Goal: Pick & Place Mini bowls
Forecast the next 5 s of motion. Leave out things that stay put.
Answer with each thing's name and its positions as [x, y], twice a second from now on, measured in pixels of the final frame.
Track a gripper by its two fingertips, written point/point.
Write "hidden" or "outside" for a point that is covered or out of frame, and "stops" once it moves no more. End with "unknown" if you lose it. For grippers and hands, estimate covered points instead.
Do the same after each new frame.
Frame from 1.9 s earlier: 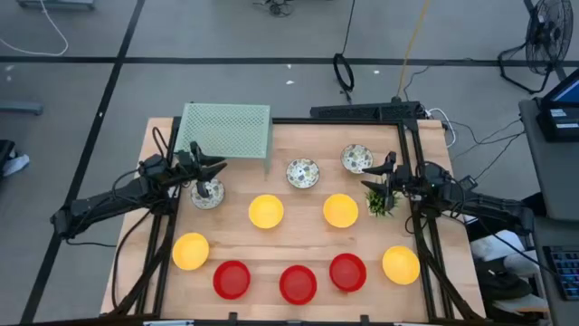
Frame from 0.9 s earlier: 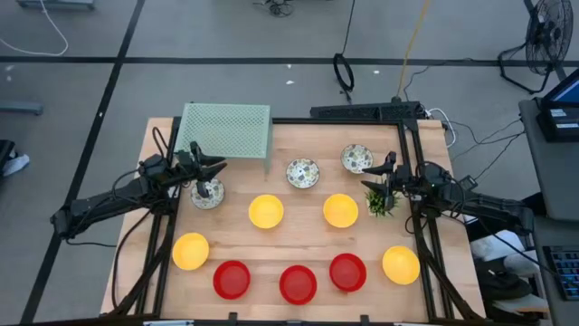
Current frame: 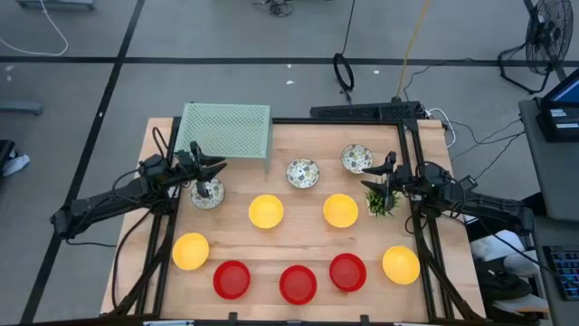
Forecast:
robot's left gripper: [227, 160]/[228, 165] [227, 160]/[227, 165] [227, 160]/[228, 165] [227, 160]/[228, 165] [227, 160]/[228, 165] [227, 160]/[227, 165] [226, 159]/[227, 164] [221, 159]/[221, 164] [220, 158]/[220, 164] [238, 156]/[238, 169] [249, 184]/[249, 196]

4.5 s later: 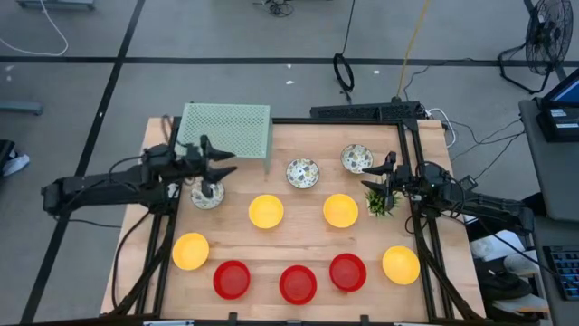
floral patterned mini bowl: [207, 193] [207, 193] [207, 193] [207, 193] hidden hidden hidden [254, 153] [215, 118] hidden hidden
robot's left gripper: [238, 156]/[238, 169] [249, 184]/[249, 196] [226, 204]/[231, 213] [215, 195]/[222, 204] [208, 199]/[215, 208] [213, 202]/[214, 203] [246, 204]/[246, 206] [253, 163]/[253, 165] [217, 132]/[218, 133] [232, 127]/[233, 129] [227, 127]/[228, 129]

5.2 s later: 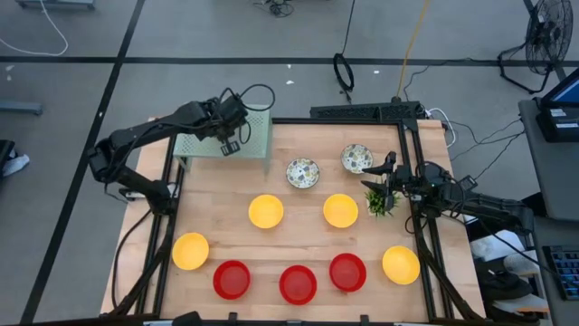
robot's left gripper: [227, 126]/[228, 128] [227, 125]/[227, 127] [227, 126]/[228, 128] [227, 126]/[228, 128] [225, 122]/[230, 131] [232, 119]/[237, 131] [273, 159]/[272, 170] [295, 185]/[292, 196] [299, 181]/[297, 192] [300, 186]/[300, 187] [305, 184]/[305, 185]

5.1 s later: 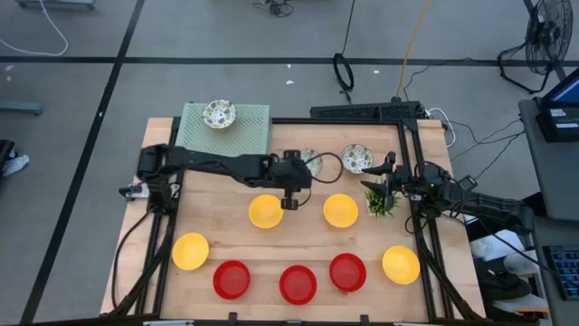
floral patterned mini bowl: [306, 164] [253, 99] hidden hidden hidden hidden hidden hidden hidden [219, 112] [219, 112]
robot's left gripper: [306, 180]/[306, 180] [261, 116]/[262, 117] [227, 114]/[227, 114] [229, 116]/[229, 117] [231, 120]/[232, 121] [229, 120]/[230, 122] [228, 121]/[229, 122] [224, 117]/[230, 123] [242, 135]/[247, 143] [252, 155]/[256, 165] [251, 159]/[254, 168]
robot's right gripper: [360, 183]/[361, 173] [360, 183]/[361, 173] [360, 183]/[361, 173] [360, 183]/[361, 173] [360, 183]/[361, 173] [360, 183]/[361, 173] [360, 183]/[361, 173] [360, 183]/[361, 173] [360, 183]/[361, 173] [372, 173]/[372, 163] [380, 166]/[380, 156]

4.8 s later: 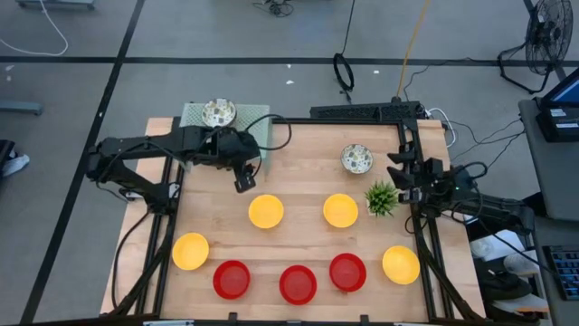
floral patterned mini bowl: [357, 158] [357, 158] [357, 158] [357, 158] [357, 158] [357, 158] [347, 164] [327, 174] [308, 180] [300, 180] [300, 181]
robot's right gripper: [383, 169]/[384, 158] [367, 162]/[367, 153] [342, 154]/[348, 148] [337, 163]/[342, 156] [339, 164]/[345, 158] [340, 167]/[346, 161] [341, 164]/[341, 164] [317, 186]/[317, 185] [295, 190]/[295, 190] [295, 194]/[296, 189] [305, 186]/[306, 177]

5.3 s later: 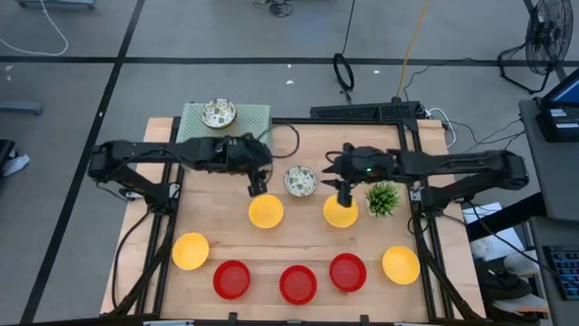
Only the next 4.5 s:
floral patterned mini bowl: [300, 181] [300, 181] [300, 181] [300, 181] [301, 178] [284, 152] [243, 108] [221, 101] hidden hidden
robot's left gripper: [268, 161]/[270, 171] [283, 174]/[284, 184] [293, 189]/[292, 199] [297, 192]/[296, 201] [297, 194]/[297, 194] [300, 178]/[300, 180] [249, 121]/[250, 122] [230, 115]/[231, 116] [223, 118]/[224, 119] [223, 118]/[226, 121]
robot's right gripper: [321, 180]/[323, 172] [341, 179]/[342, 171] [351, 178]/[352, 170] stops

